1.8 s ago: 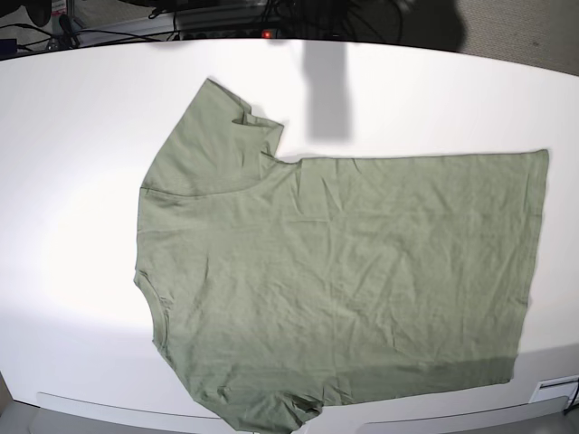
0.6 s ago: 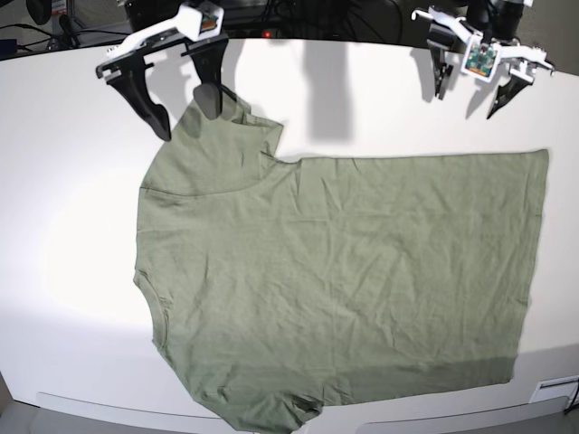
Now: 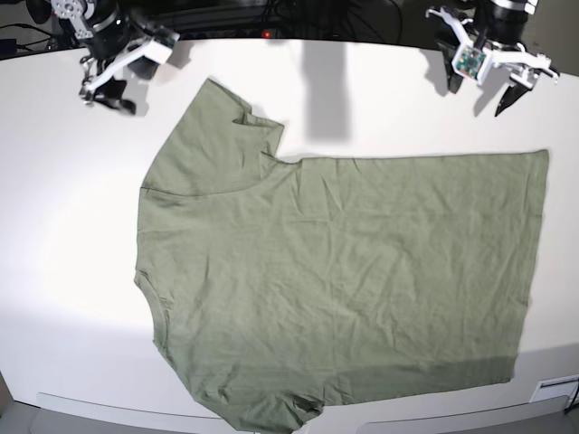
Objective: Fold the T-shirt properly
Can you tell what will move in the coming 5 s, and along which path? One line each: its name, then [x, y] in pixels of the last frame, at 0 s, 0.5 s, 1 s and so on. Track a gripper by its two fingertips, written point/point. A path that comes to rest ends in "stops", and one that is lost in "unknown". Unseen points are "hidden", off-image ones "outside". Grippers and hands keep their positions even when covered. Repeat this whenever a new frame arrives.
robot's left gripper: [485, 108]/[449, 87] [509, 131]/[482, 101] [538, 156]/[520, 129] [545, 152]/[530, 126] [518, 156]/[512, 131] [542, 147]/[535, 124] [526, 147]/[519, 125] [477, 153]/[469, 129] [503, 146]/[497, 122] [512, 143]/[508, 126] [516, 146]/[510, 130]
robot's right gripper: [152, 75]/[138, 109] [200, 43]/[185, 84] [212, 46]/[192, 85] [212, 46]/[193, 86] [202, 57]/[178, 95] stops

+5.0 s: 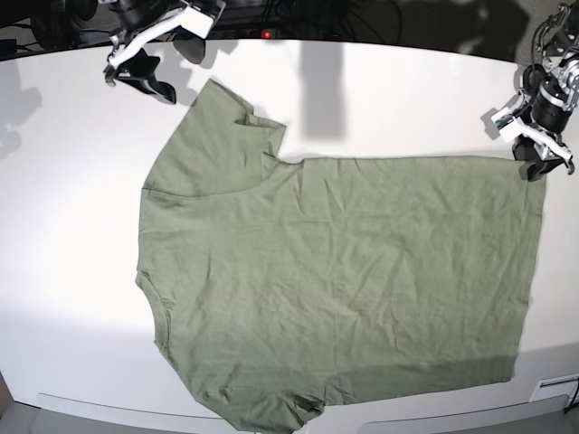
green T-shirt: [330, 262] [331, 263] [332, 263] [358, 247] [379, 231] [383, 227] [383, 227] [383, 227] [383, 227] [375, 228] [361, 230]
robot's left gripper: [516, 146]/[510, 130] [520, 147]/[512, 128] [518, 140]/[516, 134] [527, 137]/[527, 136] [540, 129]/[540, 128] [536, 133]/[535, 132] [562, 140]/[562, 139] [557, 141]/[556, 140] stops
robot's right gripper: [199, 58]/[176, 96] [199, 58]/[176, 96] [199, 58]/[176, 96] [193, 58]/[170, 96] [195, 54]/[171, 92] [255, 61]/[220, 101] [300, 19]/[283, 56] [286, 50]/[265, 82] [305, 111]/[277, 138] [246, 130]/[218, 153] [245, 148]/[216, 175]

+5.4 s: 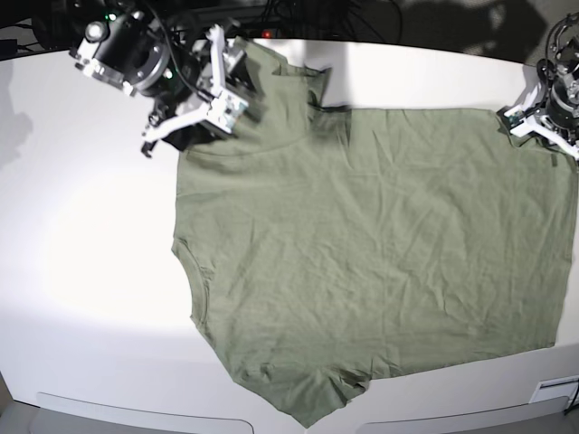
green T-shirt: [361, 230] [361, 230] [361, 230] [361, 230] [361, 230] [361, 230] [361, 232] [363, 236] [366, 246] [369, 261] [369, 277]
robot's left gripper: [538, 136]/[537, 135] [537, 136]/[536, 135] [533, 135]/[533, 134] [525, 135]/[525, 134] [525, 135]/[525, 134] [525, 135]/[525, 134] [525, 135]/[525, 134] [530, 135]/[530, 134] [534, 178]/[534, 177] [535, 221]/[534, 221] [550, 238]/[549, 237]
robot's right gripper: [248, 98]/[225, 137] [242, 19]/[230, 58] [287, 51]/[272, 87] [269, 49]/[254, 83] [252, 53]/[239, 87] [237, 69]/[228, 91] [225, 84]/[224, 86] [236, 113]/[235, 115] [253, 176]/[252, 178] [249, 247]/[248, 249] [234, 291]/[233, 292]

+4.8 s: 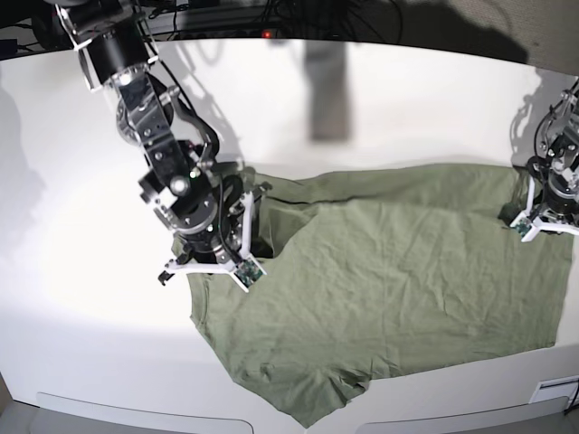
green T-shirt: [369, 272] [369, 283] [369, 284] [369, 284] [369, 284] [369, 284] [369, 284] [369, 284] [354, 264] [339, 244] [323, 222]
robot's left gripper: [540, 227]/[540, 227] [545, 240]/[544, 239] [533, 240]/[533, 240] [538, 243]/[538, 242] [535, 255]/[535, 254] [561, 247]/[553, 238] [550, 278]/[538, 276] [516, 243]/[505, 243] [508, 214]/[496, 213] [493, 180]/[480, 177] [472, 156]/[459, 153]
robot's right gripper: [238, 270]/[237, 271] [232, 315]/[231, 316] [245, 306]/[244, 307] [257, 321]/[237, 336] [253, 327]/[231, 340] [258, 321]/[236, 334] [265, 311]/[241, 319] [231, 256]/[210, 264] [193, 215]/[173, 224] [165, 171]/[146, 183] [131, 136]/[112, 147]

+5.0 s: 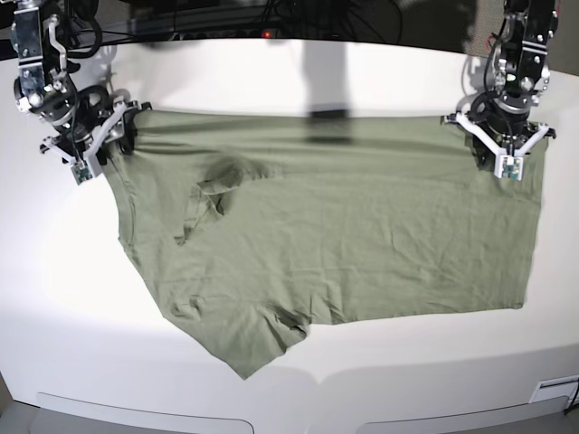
green T-shirt: [323, 222] [318, 191] [318, 186] stops
robot's left gripper: [472, 156]/[459, 153] [466, 128]/[453, 124] [467, 128]/[454, 123] [469, 130]/[456, 125] [469, 130]/[456, 125] [469, 130]/[456, 125] [469, 130]/[456, 125] [472, 134]/[459, 127] [470, 194]/[455, 187] [476, 254]/[457, 246] [487, 329]/[465, 322]
robot's right gripper: [131, 136]/[112, 147] [133, 101]/[114, 115] [132, 117]/[112, 132] [137, 166]/[115, 181] [138, 168]/[116, 184] [138, 169]/[116, 185] [138, 169]/[116, 185] [139, 177]/[117, 193] [137, 224]/[113, 238] [160, 244]/[135, 256] [166, 307]/[138, 315]

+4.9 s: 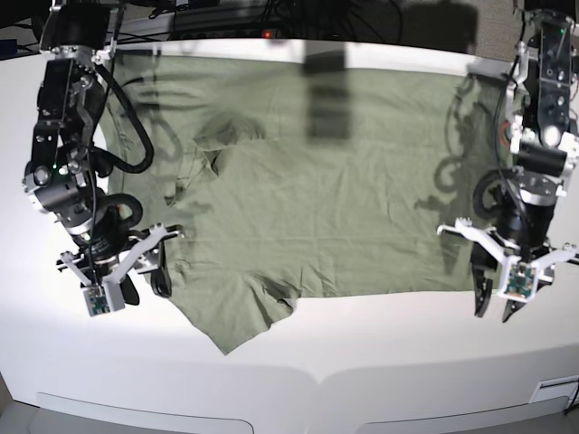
robot's left gripper: [484, 317]/[463, 309] [502, 377]/[482, 372] [523, 429]/[503, 426] [533, 424]/[515, 423] [565, 382]/[550, 382] [557, 344]/[543, 344] [529, 327]/[513, 326] [527, 330]/[512, 329] [535, 326]/[504, 325] [533, 290]/[504, 290] [527, 278]/[498, 280]
robot's right gripper: [166, 300]/[139, 308] [163, 347]/[134, 355] [153, 418]/[121, 424] [173, 412]/[147, 416] [193, 378]/[171, 384] [188, 361]/[166, 367] [212, 314]/[192, 322] [225, 305]/[204, 318] [224, 303]/[203, 316] [232, 295]/[211, 307] [245, 274]/[224, 290]

